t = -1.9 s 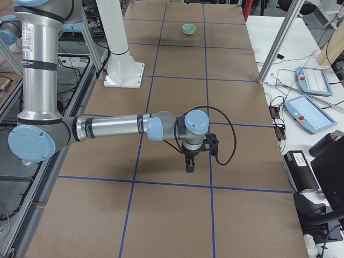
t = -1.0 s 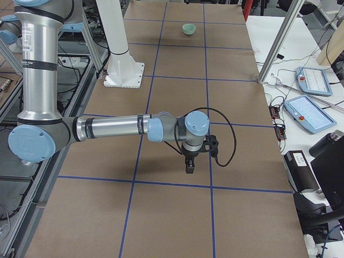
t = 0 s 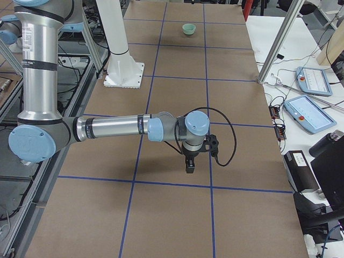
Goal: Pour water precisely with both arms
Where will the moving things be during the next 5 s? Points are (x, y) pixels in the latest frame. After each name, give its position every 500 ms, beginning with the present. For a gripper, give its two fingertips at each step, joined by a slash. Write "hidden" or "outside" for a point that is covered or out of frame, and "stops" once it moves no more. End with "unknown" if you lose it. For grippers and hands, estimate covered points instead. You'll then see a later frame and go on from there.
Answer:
pale green bowl: (189, 29) (189, 29) (189, 29) (189, 29) (189, 29) (189, 29) (192, 31) (194, 35) (192, 53) (191, 64) (189, 72)
robot's left gripper: (193, 1)/(192, 5) (192, 12)/(191, 16) (191, 18)/(190, 22) (190, 22)/(188, 26) (189, 24)/(188, 28) (189, 25)/(188, 28) (190, 28)/(189, 28) (193, 33)/(193, 33) (191, 51)/(191, 51) (189, 65)/(190, 65) (188, 69)/(188, 69)

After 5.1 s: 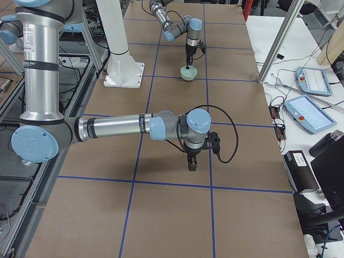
robot's left gripper: (188, 70)/(188, 70) (188, 70)/(188, 70) (187, 69)/(188, 71) (188, 63)/(189, 67) (187, 59)/(187, 62) stops
robot's right gripper: (189, 150)/(190, 168) (189, 150)/(190, 168) (189, 150)/(190, 168) (190, 143)/(194, 160) (187, 130)/(196, 144) (185, 128)/(195, 139) (183, 128)/(192, 139) (185, 130)/(194, 141) (187, 130)/(195, 141) stops

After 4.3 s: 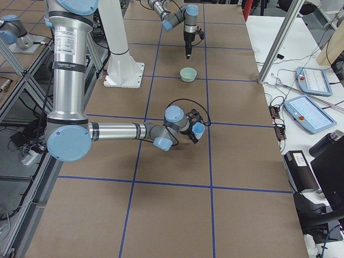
robot's right gripper: (187, 130)/(196, 141) (188, 129)/(196, 140) (189, 128)/(196, 139) (189, 128)/(196, 139) (189, 128)/(197, 139) (191, 128)/(198, 140) (193, 127)/(200, 138) (193, 126)/(201, 137) stops

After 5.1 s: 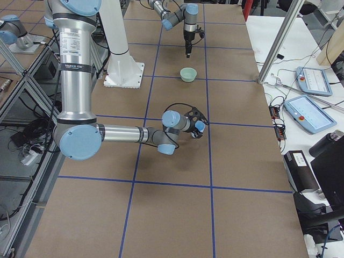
light blue cup: (198, 129) (198, 114) (198, 99) (198, 85) (193, 80) (188, 76) (186, 73) (187, 73) (188, 72) (190, 70) (192, 68)
robot's left gripper: (187, 56)/(188, 59) (188, 54)/(189, 57) (192, 48)/(194, 51) (196, 40)/(196, 42) (196, 36)/(197, 39) stops
robot's right gripper: (195, 125)/(201, 134) (200, 116)/(206, 124) (202, 96)/(207, 104) (196, 82)/(200, 88) (188, 76)/(193, 81) (186, 72)/(190, 77) (185, 71)/(190, 75) (186, 70)/(191, 74) (187, 71)/(193, 73) (187, 71)/(195, 70) (189, 70)/(197, 66)

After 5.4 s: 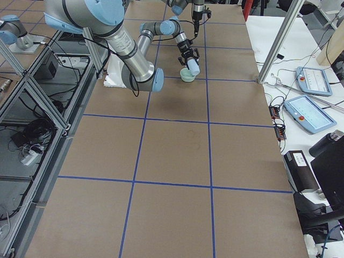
light blue cup: (193, 67) (195, 67) (197, 66) (196, 63) (196, 70) (198, 81) (197, 101) (196, 124) (193, 134) (189, 136) (186, 138)
robot's right gripper: (190, 70)/(198, 66) (191, 71)/(200, 66) (193, 71)/(201, 66) (193, 68)/(201, 63) (191, 67)/(198, 64) (196, 79)/(202, 82) (197, 97)/(201, 103) (195, 122)/(199, 130) (194, 133)/(196, 143) (190, 132)/(192, 142) (184, 133)/(187, 143)

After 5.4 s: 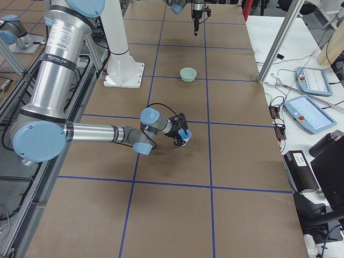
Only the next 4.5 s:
pale green bowl: (188, 75) (188, 75) (188, 75) (188, 75) (188, 75) (188, 75) (188, 75) (188, 75) (189, 68) (191, 55)
robot's left gripper: (195, 34)/(196, 37) (195, 34)/(195, 37) (195, 34)/(195, 37) (195, 34)/(195, 37) (194, 40)/(195, 43) (191, 58)/(192, 62) (187, 66)/(188, 70) (187, 68)/(187, 72) (188, 70)/(188, 70) (191, 57)/(191, 57)
robot's right gripper: (182, 133)/(185, 143) (181, 132)/(184, 145) (181, 131)/(185, 144) (182, 127)/(186, 140) (188, 128)/(191, 143) (198, 131)/(204, 147) (199, 136)/(206, 151) stops

